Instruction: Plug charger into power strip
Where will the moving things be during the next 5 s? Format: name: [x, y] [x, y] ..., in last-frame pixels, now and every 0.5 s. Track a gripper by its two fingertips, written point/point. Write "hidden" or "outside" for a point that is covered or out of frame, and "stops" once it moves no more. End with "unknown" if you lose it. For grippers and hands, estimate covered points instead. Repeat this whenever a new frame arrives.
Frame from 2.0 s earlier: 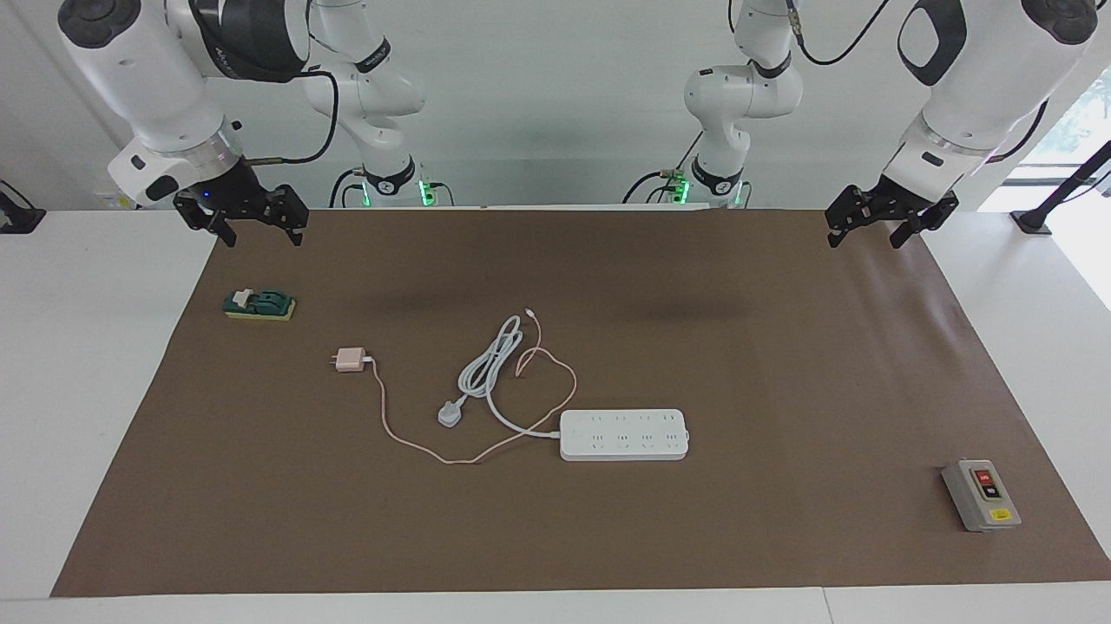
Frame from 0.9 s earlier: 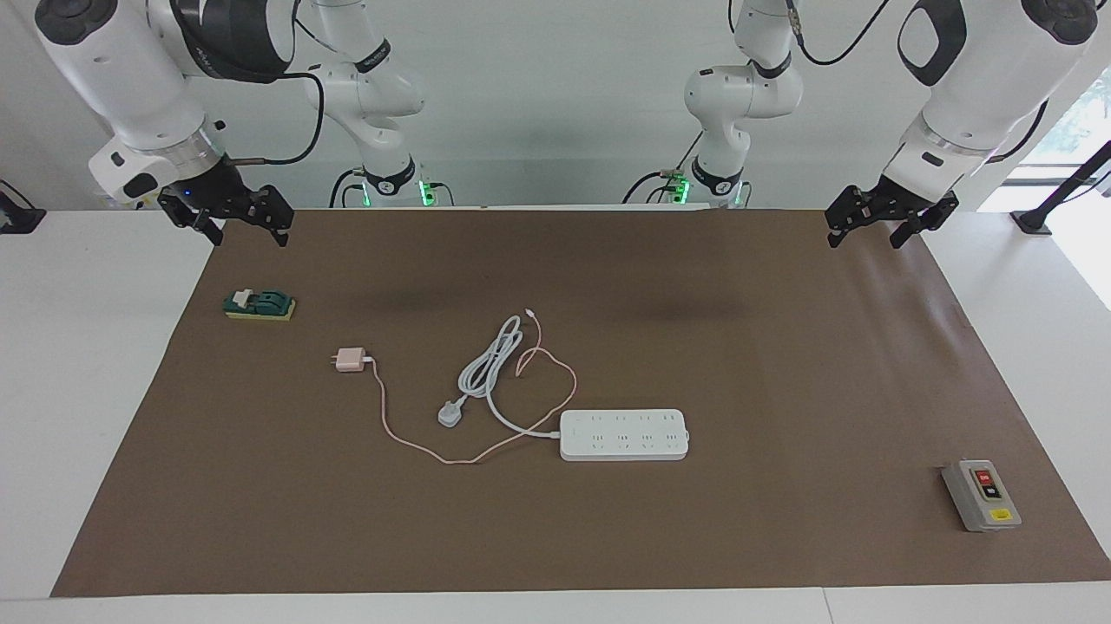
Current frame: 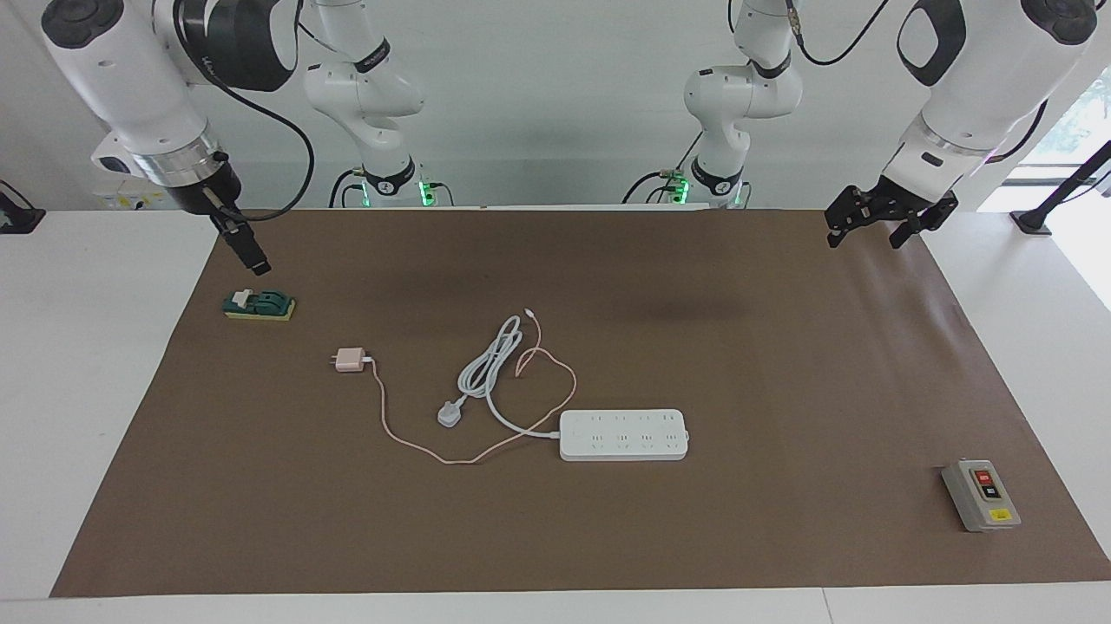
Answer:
robot's left gripper: [835, 242]/[892, 242] [835, 242]/[892, 242] [835, 241]/[892, 242] [835, 241]/[892, 242] [835, 241]/[892, 242] [834, 241]/[892, 241] [832, 228]/[889, 229] [832, 230]/[886, 224] [816, 235]/[860, 216] [813, 240]/[852, 216] [813, 240]/[851, 217]
robot's right gripper: [239, 231]/[262, 269] [255, 227]/[255, 272] [283, 225]/[277, 270] [280, 247]/[266, 288] [303, 257]/[298, 297] [317, 277]/[317, 318] [316, 308]/[317, 349] [330, 326]/[328, 367] [335, 330]/[332, 371] [350, 335]/[346, 375] [349, 336]/[345, 375]

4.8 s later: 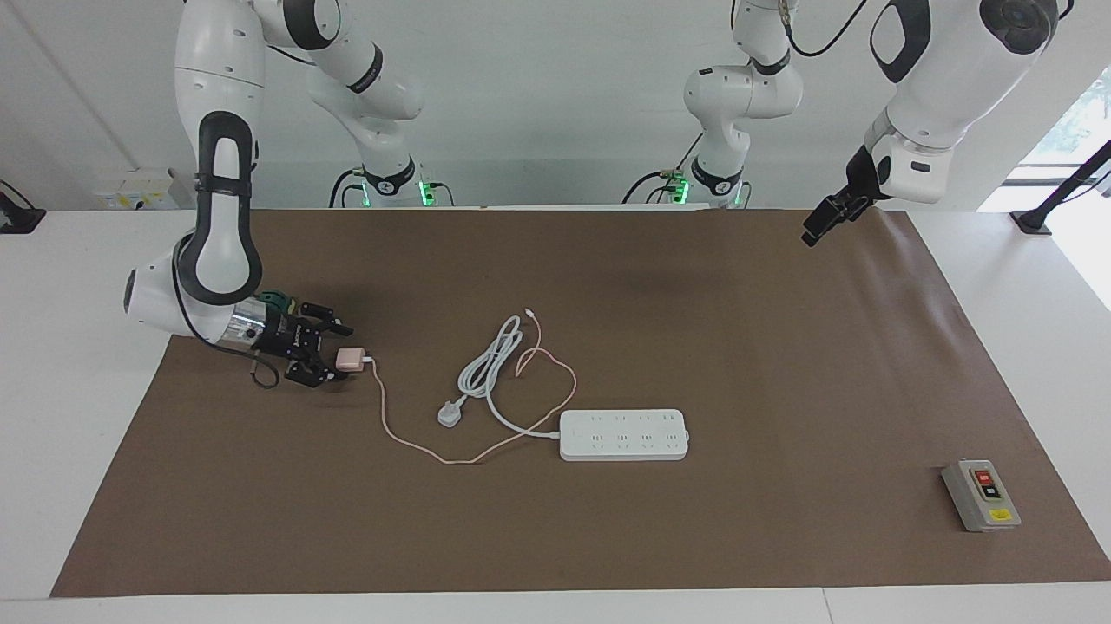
pink charger with cable: [351, 359] [351, 359] [351, 359] [349, 357] [369, 350] [469, 322] [553, 307] [577, 320] stops
robot's left gripper: [810, 240]/[848, 217] [813, 234]/[851, 211] [765, 227]/[785, 220] [739, 241]/[751, 239] [716, 267]/[716, 278] [685, 269]/[674, 288] [657, 268]/[647, 299] [616, 262]/[609, 293] [616, 281]/[612, 313] [604, 300]/[604, 330] [607, 312]/[606, 342]
robot's right gripper: [350, 334]/[346, 375] [350, 338]/[346, 375] [352, 341]/[349, 371] [349, 350]/[347, 370] [370, 341]/[368, 362] [483, 305]/[485, 328] [555, 295]/[556, 319] [575, 312]/[580, 335] stops

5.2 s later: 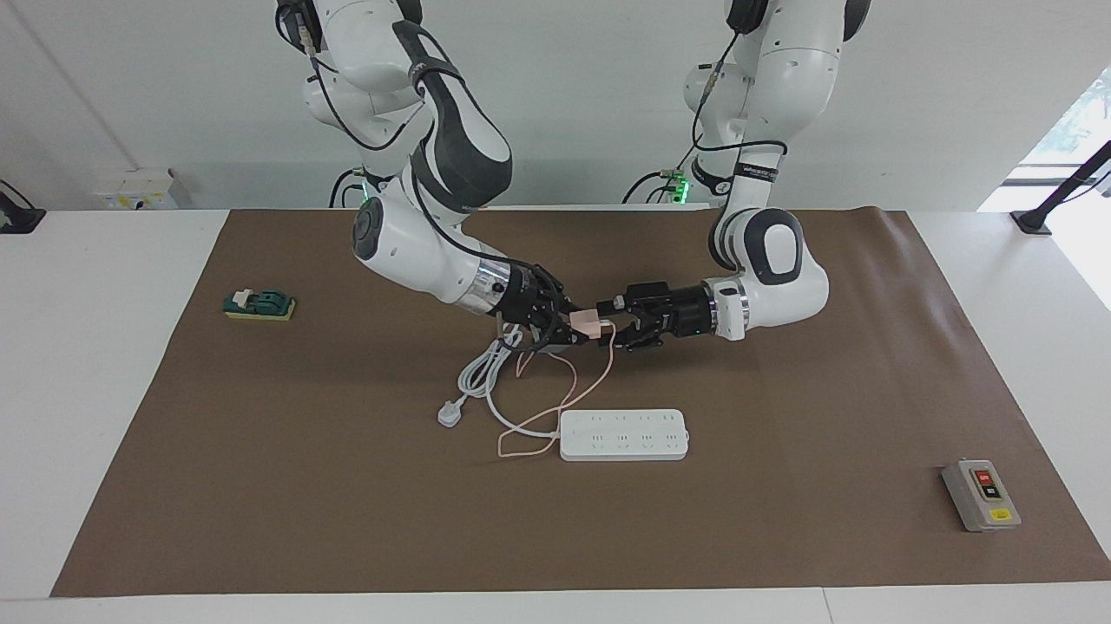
pink charger with cable: [585, 322] [587, 324] [594, 326] [594, 326] [594, 326] [594, 327] [595, 326] [597, 326] [597, 326] [614, 327] [648, 333]
robot's left gripper: [601, 311]/[600, 341] [593, 309]/[592, 339] [592, 308]/[591, 338] [599, 307]/[597, 337] [599, 306]/[596, 336] [592, 312]/[591, 331] [594, 322]/[594, 327] [596, 325]/[596, 325] [596, 322]/[596, 323] [614, 323]/[614, 324] [650, 328]/[650, 329]

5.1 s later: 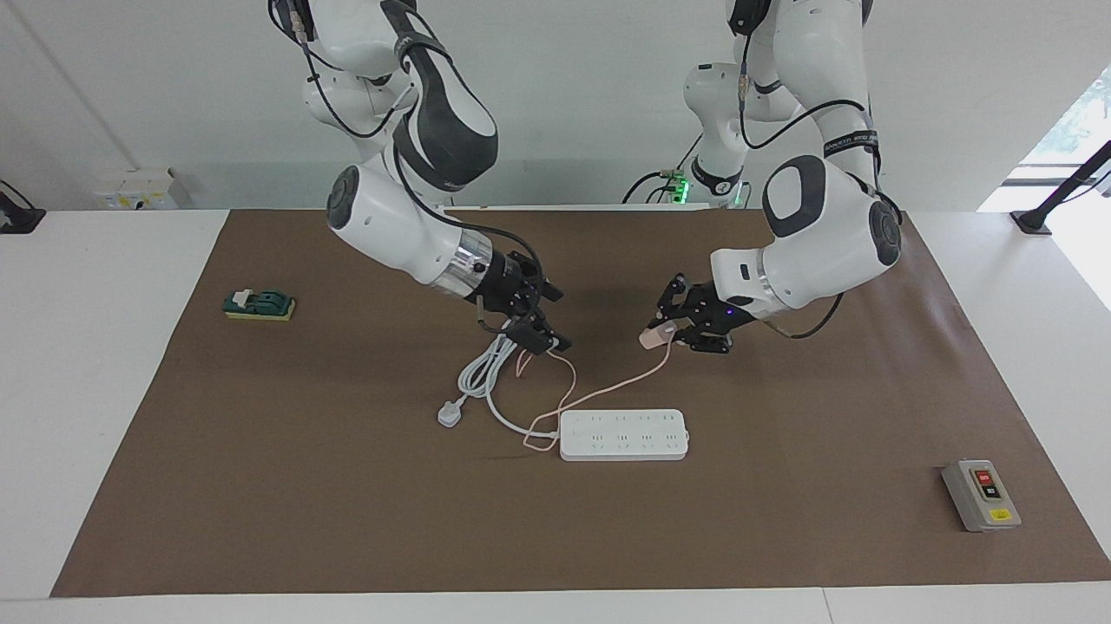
pink charger with cable: [656, 335] [700, 372] [689, 391] [688, 407] [680, 415] [676, 415] [674, 414] [671, 412] stops
robot's left gripper: [658, 332]/[659, 333] [706, 372]/[707, 373] [689, 393]/[689, 394] [696, 408]/[696, 409] [685, 418]/[685, 419] [684, 417]/[684, 418] [682, 417]/[682, 419] [678, 416]/[678, 417] [677, 413]/[678, 414] stops
robot's right gripper: [555, 297]/[563, 342] [443, 294]/[461, 329] [309, 285]/[343, 306] [246, 258]/[303, 262] [229, 261]/[291, 257] [229, 260]/[291, 253] stops

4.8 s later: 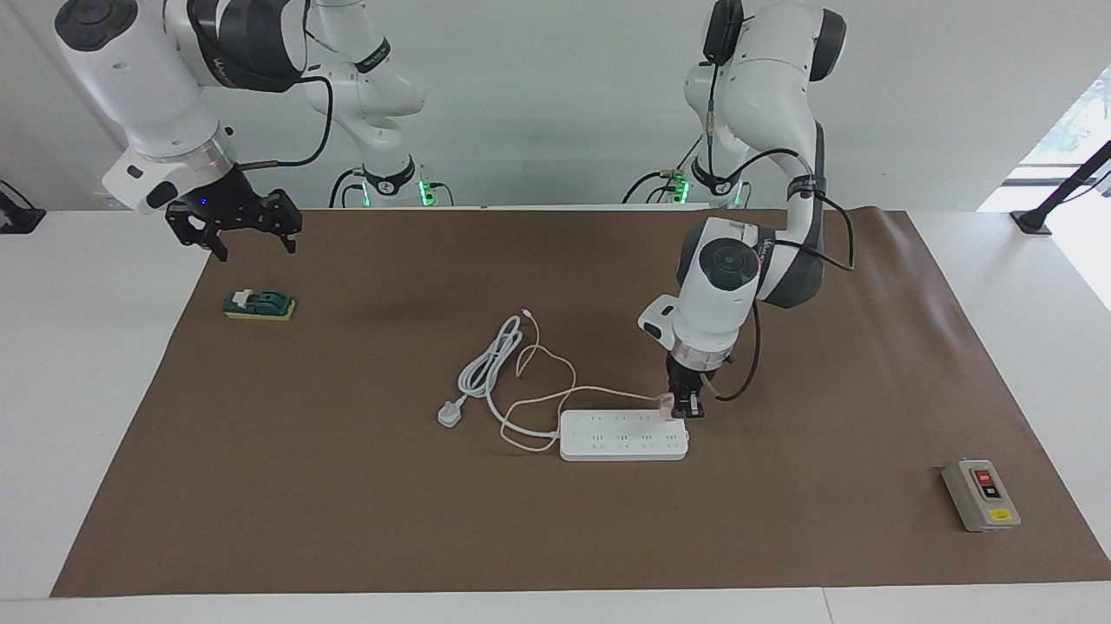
robot's left gripper: [675, 407]/[676, 408] [673, 408]/[674, 409] [674, 409]/[674, 410] [672, 412]/[672, 413] [670, 413]/[670, 414] [669, 416]/[669, 417] [669, 416]/[669, 417] [669, 416]/[669, 417] [664, 386]/[672, 431] [663, 377]/[673, 424] [682, 343]/[699, 391]

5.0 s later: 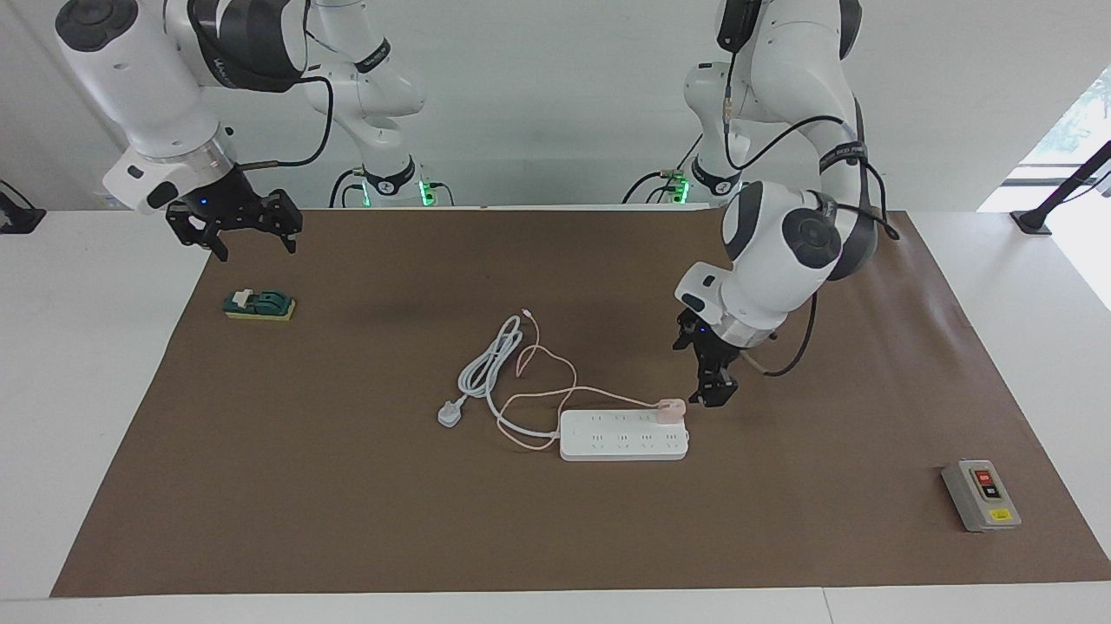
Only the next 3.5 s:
robot's left gripper: [680, 348]/[696, 396] [730, 248]/[772, 290] [801, 242]/[855, 245] [817, 229]/[866, 222] [827, 213]/[882, 202] [839, 210]/[894, 201] [834, 224]/[889, 217] [832, 235]/[888, 229]

